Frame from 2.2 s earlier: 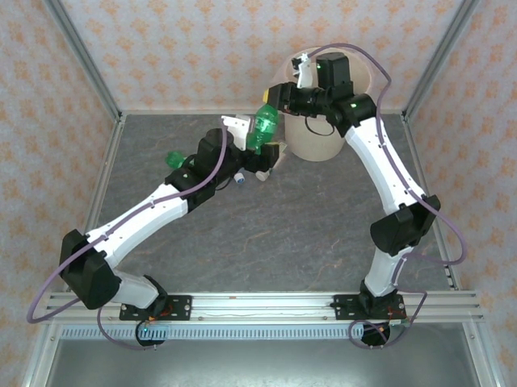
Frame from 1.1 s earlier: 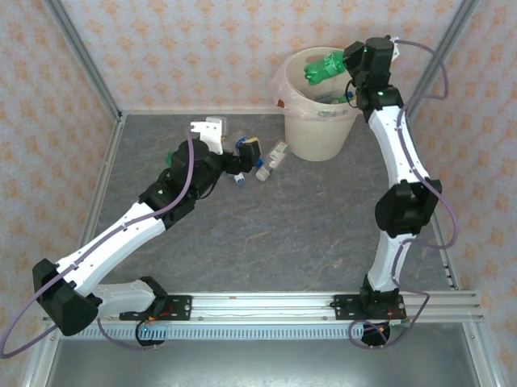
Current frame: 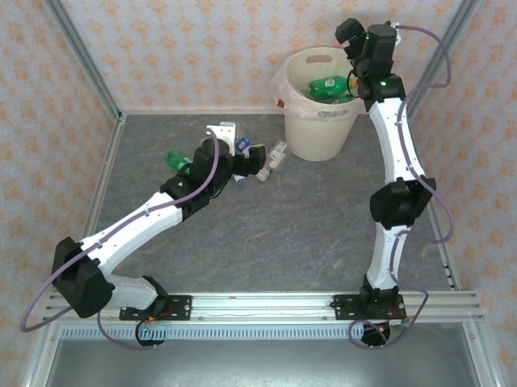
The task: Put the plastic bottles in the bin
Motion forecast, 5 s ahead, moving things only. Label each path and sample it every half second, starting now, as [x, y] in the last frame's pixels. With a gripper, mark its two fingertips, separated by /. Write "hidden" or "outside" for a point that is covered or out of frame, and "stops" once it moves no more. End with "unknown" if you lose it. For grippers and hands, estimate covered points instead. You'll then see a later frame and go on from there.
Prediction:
clear bottle with white label: [273, 160] [273, 160] [273, 160] [274, 160] [275, 160] [275, 160] [275, 152] [275, 130] [271, 112] [266, 104] [266, 103]
robot's left gripper: [229, 143]/[259, 146] [250, 157]/[271, 160] [250, 164]/[267, 166] [255, 169]/[272, 172] [261, 169]/[277, 172] [265, 171]/[278, 173] [264, 173]/[273, 174] [268, 149]/[277, 151] [263, 132]/[272, 135] [258, 126]/[267, 129] [259, 127]/[268, 130]
robot's right gripper: [346, 28]/[362, 53] [360, 34]/[383, 58] [370, 47]/[395, 70] [371, 52]/[397, 75] [371, 55]/[397, 77] [370, 57]/[396, 79] [370, 57]/[395, 80] [344, 58]/[367, 78] [293, 61]/[317, 75] [261, 74]/[279, 83] [260, 88]/[271, 93]

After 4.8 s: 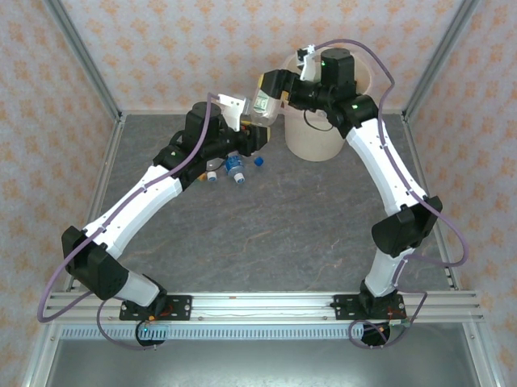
clear bottle with white label: [266, 103] [267, 103] [271, 101] [304, 81] [324, 85] hidden hidden hidden hidden hidden hidden
robot's left gripper: [258, 126]/[267, 129] [259, 127]/[269, 130] [246, 121]/[272, 129] [223, 119]/[251, 121] [218, 121]/[247, 122] [216, 122]/[245, 123] [209, 123]/[239, 122] [204, 133]/[232, 129] [185, 162]/[205, 150] [185, 181]/[198, 169] [189, 182]/[200, 171]
robot's right gripper: [259, 84]/[275, 91] [260, 88]/[271, 93] [266, 84]/[277, 89] [309, 57]/[321, 67] [347, 44]/[361, 55] [344, 51]/[360, 59] [336, 50]/[365, 64] [333, 49]/[364, 64] [304, 83]/[335, 93] stops

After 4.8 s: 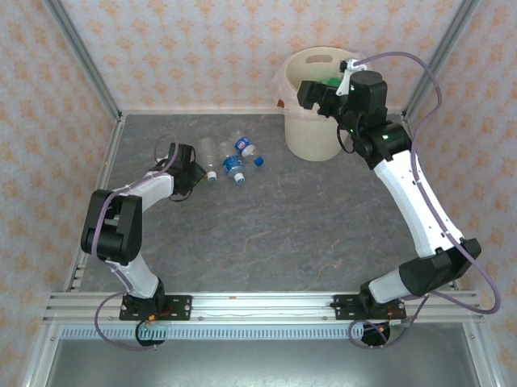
green soda bottle: [184, 165] hidden hidden [176, 143] [204, 131] [243, 118] [266, 118] [273, 122] [278, 118] [296, 102] [316, 75]
robot's left gripper: [187, 184]/[198, 173] [191, 180]/[202, 169] [191, 179]/[198, 172] [188, 172]/[193, 167] [199, 153]/[206, 150] [239, 140]/[247, 140] [257, 140]/[266, 143] [264, 144]/[272, 147] [264, 144]/[273, 148] [246, 136]/[278, 146] [232, 130]/[267, 136]
robot's right gripper: [305, 86]/[336, 91] [303, 88]/[334, 92] [302, 89]/[333, 93] [301, 88]/[332, 93] [295, 85]/[324, 90] [274, 95]/[293, 97] [264, 108]/[280, 109] [264, 109]/[277, 110] [266, 109]/[276, 110] [296, 86]/[308, 91] [334, 54]/[344, 64]

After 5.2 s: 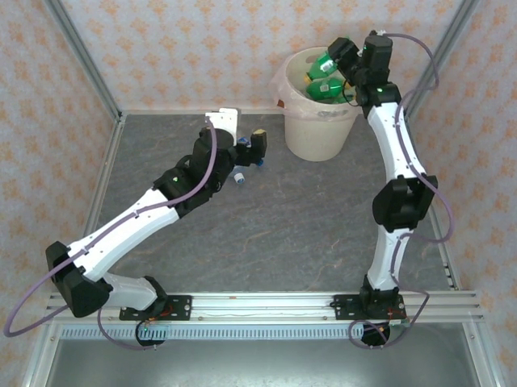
green soda bottle: [326, 62] [310, 89] [305, 92] [305, 92] [305, 92] [305, 92] [305, 92] [305, 92] [305, 92] [305, 92] hidden
clear unlabelled bottle: hidden hidden [208, 156] [208, 156] [208, 156] [209, 156] [208, 156] [207, 152] [209, 135] [241, 112] [258, 97]
robot's left gripper: [223, 128]/[258, 131] [210, 129]/[245, 129] [197, 134]/[230, 128] [193, 161]/[211, 152] [203, 178]/[216, 170] [207, 181]/[219, 173] [208, 175]/[217, 170] [210, 174]/[215, 171] [208, 153]/[213, 151] [235, 138]/[241, 138] [250, 124]/[256, 125]
robot's right gripper: [334, 46]/[343, 57] [325, 35]/[341, 57] [332, 29]/[350, 50] [332, 43]/[355, 60] [336, 50]/[361, 65] [336, 50]/[361, 65] [331, 52]/[356, 66] [316, 58]/[341, 70] [298, 67]/[320, 75] [286, 69]/[309, 75] [268, 82]/[285, 87]

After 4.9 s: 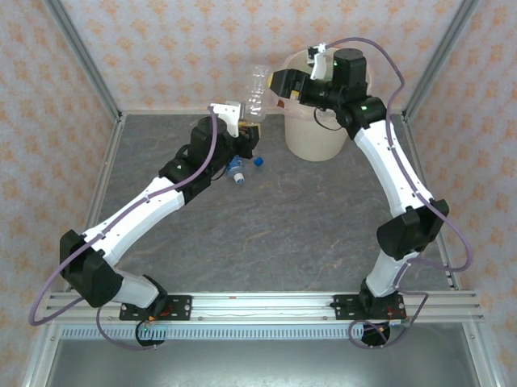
clear unlabelled bottle: [256, 97] [268, 100] [269, 102] [273, 105] [273, 105] [282, 98] [298, 96] [314, 95] [328, 94] stops
robot's left gripper: [248, 125]/[255, 126] [258, 127]/[264, 129] [259, 128]/[265, 130] [261, 130]/[267, 132] [260, 130]/[267, 132] [244, 125]/[276, 132] [236, 125]/[269, 129] [229, 129]/[262, 131] [224, 128]/[257, 128] [226, 132]/[259, 131] [215, 137]/[240, 127]
robot's right gripper: [269, 81]/[286, 86] [264, 83]/[278, 87] [263, 85]/[279, 90] [262, 85]/[277, 91] [265, 83]/[276, 87] [286, 72]/[296, 78] [334, 45]/[342, 56] [340, 46]/[348, 61] [340, 32]/[354, 56] [346, 32]/[364, 54] [337, 63]/[360, 78]

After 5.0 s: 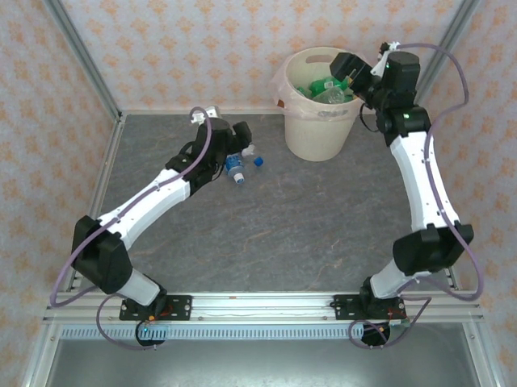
water bottle with blue label: [231, 162] [231, 162] [231, 162] [231, 162] [230, 160] [228, 156] [225, 148] [260, 125] [288, 110] [304, 113] [309, 117]
robot's left gripper: [216, 137]/[241, 127] [220, 159]/[240, 150] [227, 169]/[242, 162] [230, 178]/[243, 172] [231, 180]/[243, 175] [234, 179]/[240, 176] [230, 166]/[236, 163] [256, 152]/[263, 152] [283, 134]/[290, 135] [292, 139]/[299, 142] [297, 146]/[305, 149]
robot's right gripper: [337, 61]/[360, 77] [344, 71]/[368, 83] [330, 85]/[352, 94] [323, 91]/[344, 99] [318, 92]/[339, 101] [317, 93]/[338, 101] [315, 90]/[335, 99] [311, 91]/[326, 99] [300, 104]/[313, 110] [298, 109]/[310, 114] [297, 110]/[309, 115]

